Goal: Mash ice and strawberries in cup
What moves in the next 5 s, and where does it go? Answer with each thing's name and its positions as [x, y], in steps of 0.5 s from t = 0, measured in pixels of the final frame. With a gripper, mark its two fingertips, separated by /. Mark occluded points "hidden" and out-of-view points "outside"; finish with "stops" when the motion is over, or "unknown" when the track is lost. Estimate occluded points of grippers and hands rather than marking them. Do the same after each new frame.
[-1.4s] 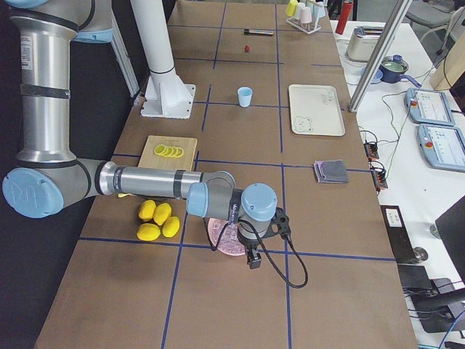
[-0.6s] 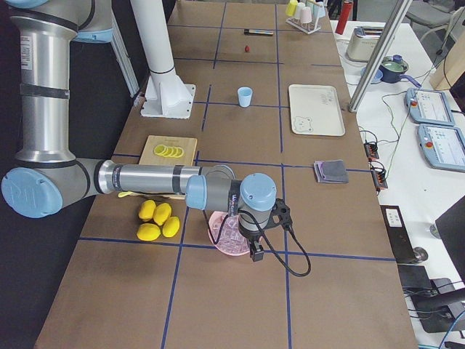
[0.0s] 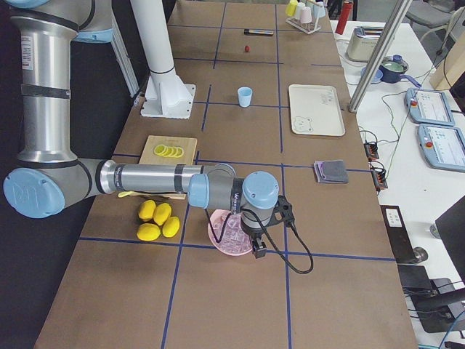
clear ice cube: hidden hidden hidden [248, 230] [248, 230] [248, 230] [249, 229] [249, 228] [262, 216] [266, 186] [260, 147]
robot's right gripper: [247, 226]/[255, 251] [250, 215]/[259, 240] [255, 206]/[262, 229] [249, 209]/[255, 230] [244, 211]/[250, 230] [240, 215]/[246, 232] [239, 218]/[244, 232] [241, 222]/[244, 228] [258, 210]/[261, 217] [269, 169]/[272, 175] [268, 121]/[270, 126]

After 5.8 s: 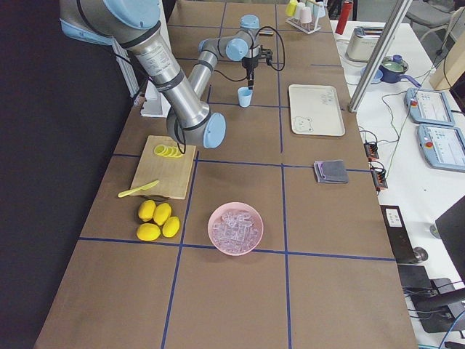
robot's right gripper: [249, 86]/[249, 90] [244, 86]/[244, 89] [244, 85]/[244, 88] [244, 80]/[244, 89] [256, 81]/[257, 93] [264, 114]/[270, 128] [253, 162]/[266, 178] [233, 193]/[250, 209] [232, 212]/[249, 226] [229, 212]/[244, 224] [226, 215]/[239, 225]

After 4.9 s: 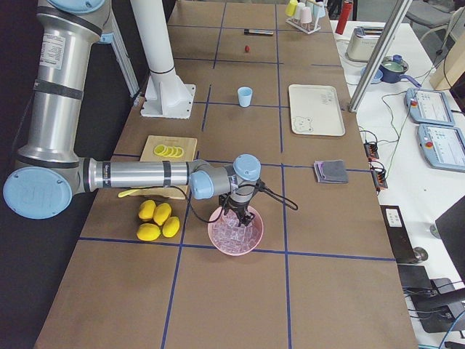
clear ice cube: [243, 222] [243, 221] [242, 220] [242, 219] [258, 189] [266, 145] [263, 120] [256, 107] [249, 93] hidden hidden
robot's right gripper: [226, 214]/[240, 225] [224, 217]/[235, 227] [227, 221]/[232, 225] [230, 216]/[234, 219] [250, 186]/[254, 189] [263, 136]/[264, 140] [256, 93]/[256, 96] [250, 82]/[250, 84] [246, 85]/[246, 87] [246, 81]/[246, 89] [248, 77]/[248, 88]

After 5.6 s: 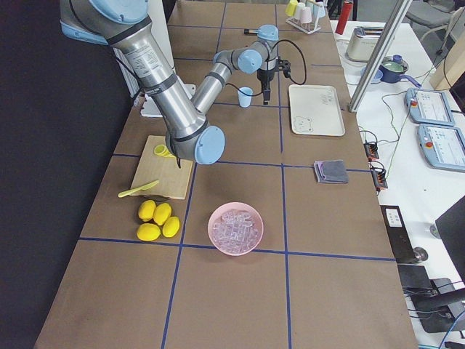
robot's right gripper: [263, 92]/[265, 104] [271, 126]/[278, 140] [257, 176]/[269, 194] [237, 210]/[249, 229] [229, 222]/[240, 241] [228, 224]/[238, 242] [230, 225]/[239, 241] [229, 227]/[238, 242] [229, 231]/[236, 242] [230, 235]/[235, 242] [232, 234]/[235, 239]

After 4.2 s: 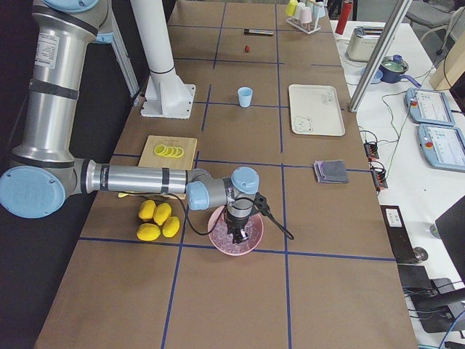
clear ice cube: [240, 241] [240, 240] [242, 231] [245, 211] [253, 163] [262, 116] [257, 92] [248, 83] hidden hidden hidden
robot's right gripper: [230, 233]/[235, 242] [231, 235]/[234, 241] [233, 232]/[236, 236] [242, 207]/[245, 212] [268, 160]/[270, 164] [266, 112]/[267, 116] [255, 87]/[255, 90] [248, 82]/[247, 85] [244, 85]/[243, 88] [244, 82]/[243, 90] [265, 83]/[265, 94]

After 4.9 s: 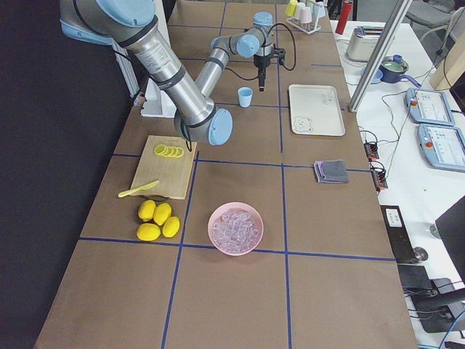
robot's left gripper: outside outside outside outside [265, 1]/[262, 7] [259, 16]/[257, 22] [251, 33]/[249, 40] [249, 41]/[247, 48] [247, 44]/[245, 51] stops
robot's right gripper: [260, 80]/[260, 91] [283, 111]/[288, 125] [280, 168]/[291, 187] [239, 221]/[246, 246] [228, 230]/[231, 256] stops

